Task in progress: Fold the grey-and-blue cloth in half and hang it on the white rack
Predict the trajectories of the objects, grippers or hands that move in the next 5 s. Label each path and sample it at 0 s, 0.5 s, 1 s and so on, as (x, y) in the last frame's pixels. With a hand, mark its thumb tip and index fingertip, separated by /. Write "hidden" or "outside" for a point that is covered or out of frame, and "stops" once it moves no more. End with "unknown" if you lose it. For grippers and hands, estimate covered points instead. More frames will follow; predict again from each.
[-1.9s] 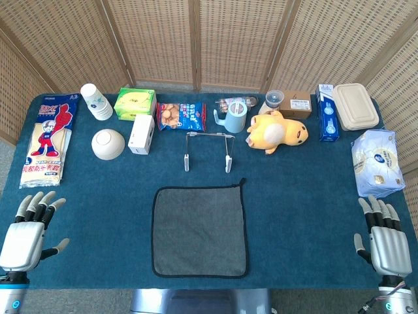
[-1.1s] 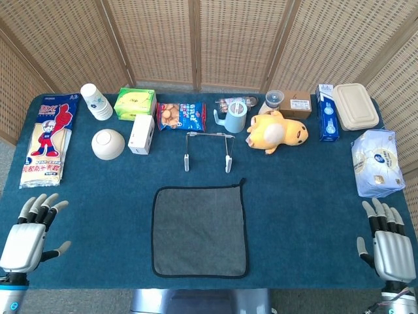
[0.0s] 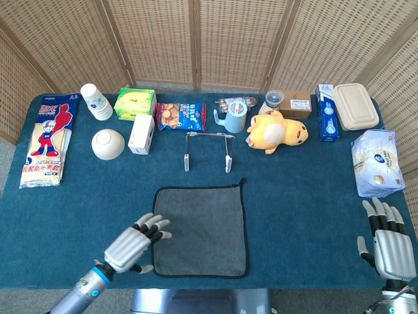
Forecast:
left robot hand: (152, 267)/(171, 235) (178, 273)/(200, 245) (191, 279)/(214, 253) (196, 280)/(219, 255) (199, 281)/(222, 255) (200, 277)/(221, 253) (201, 273)/(220, 252) (201, 270)/(219, 252) (202, 267)/(218, 252) (200, 272)/(216, 256) (199, 277)/(217, 256)
right robot hand: (361, 237)/(364, 201) (367, 237)/(373, 202) (372, 238)/(377, 202) (376, 239)/(382, 203) (379, 240)/(386, 204) (380, 240)/(387, 204) (380, 241)/(387, 205) (381, 242)/(389, 206) (382, 242)/(391, 206) stops

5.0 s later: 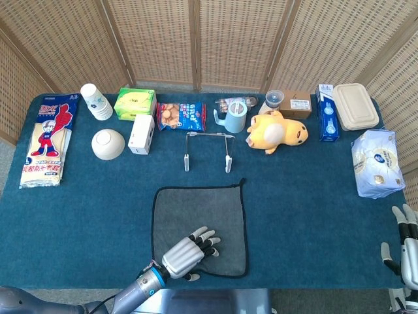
grey-and-blue cloth: (200, 231) (200, 230) (200, 230) (200, 228) (200, 225) (199, 218) (199, 213) (199, 211) stops
left robot hand: (199, 277)/(217, 256) (201, 271)/(217, 254) (203, 265)/(210, 258) (202, 262)/(203, 259) (206, 246)/(206, 243) (203, 226)/(203, 222) (202, 210)/(203, 206) (203, 202)/(204, 198) (203, 198)/(207, 190) (203, 201)/(217, 178) (197, 216)/(214, 187)
right robot hand: (384, 243)/(394, 207) (385, 244)/(395, 208) (385, 243)/(394, 207) (385, 244)/(394, 208) (386, 244)/(397, 209) (386, 243)/(397, 207) (387, 243)/(398, 208) (391, 244)/(403, 209) (394, 246)/(407, 210) (394, 246)/(407, 210) (386, 243)/(398, 207)

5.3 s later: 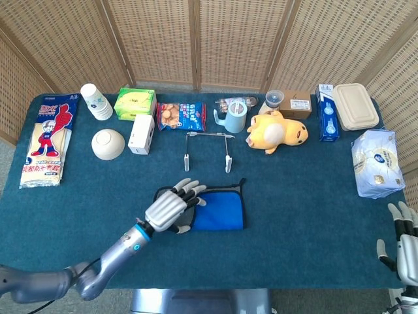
left robot hand: (189, 228)/(205, 204) (166, 237)/(181, 216) (168, 233)/(181, 214) (176, 229)/(182, 218) (176, 224)/(177, 220) (173, 217)/(172, 213) (167, 203)/(164, 200) (165, 199)/(163, 192) (166, 198)/(172, 168) (165, 195)/(172, 163) (166, 199)/(174, 167)
right robot hand: (380, 240)/(390, 204) (375, 239)/(383, 203) (379, 241)/(389, 205) (382, 243)/(393, 207) (384, 244)/(396, 207) (386, 244)/(398, 208) stops

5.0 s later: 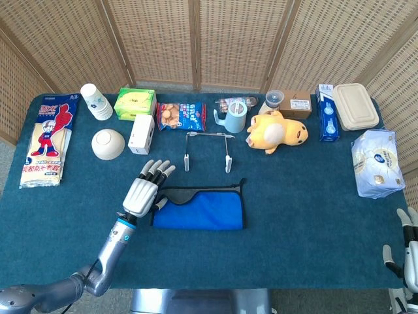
left robot hand: (167, 199)/(174, 167) (162, 198)/(168, 165) (171, 206)/(178, 168) (174, 218)/(184, 187) (146, 219)/(152, 187) (117, 220)/(118, 186) (105, 221)/(102, 187) (103, 222)/(100, 188) stops
right robot hand: (386, 245)/(399, 209) (385, 245)/(398, 209) (385, 245)/(398, 209) (379, 242)/(389, 206) (340, 230)/(341, 191) (290, 223)/(279, 184) (253, 217)/(237, 181) (240, 209)/(223, 175) (234, 213)/(216, 186) (233, 218)/(219, 201) (235, 217)/(225, 208)

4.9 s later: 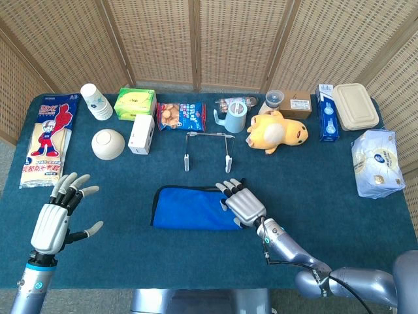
right robot hand: (234, 218)/(225, 209) (236, 213)/(227, 203) (231, 222)/(219, 212) (232, 224)/(221, 214) (233, 217)/(221, 206) (231, 218)/(218, 205) (234, 210)/(222, 197) (236, 206)/(223, 193) (238, 201)/(226, 188) (237, 201)/(225, 187) (238, 199)/(225, 184)

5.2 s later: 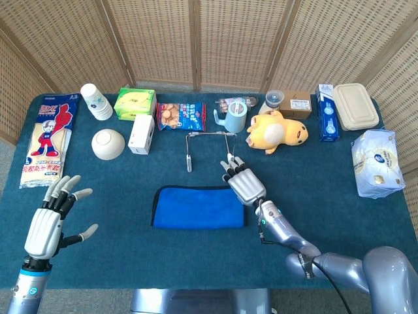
left robot hand: (97, 225)/(91, 190) (99, 226)/(93, 191) (110, 231)/(112, 197) (118, 228)/(129, 197) (123, 218)/(144, 191) (133, 213)/(160, 191) (144, 211)/(172, 193) (149, 210)/(175, 191) (152, 210)/(176, 193) (154, 211)/(176, 196) (157, 213)/(176, 201)
right robot hand: (238, 198)/(226, 181) (239, 197)/(227, 181) (246, 196)/(230, 177) (278, 195)/(265, 170) (305, 200)/(295, 173) (320, 203)/(313, 173) (330, 204)/(324, 173) (334, 205)/(329, 174) (336, 206)/(332, 174) (338, 206)/(336, 174) (341, 206)/(338, 174)

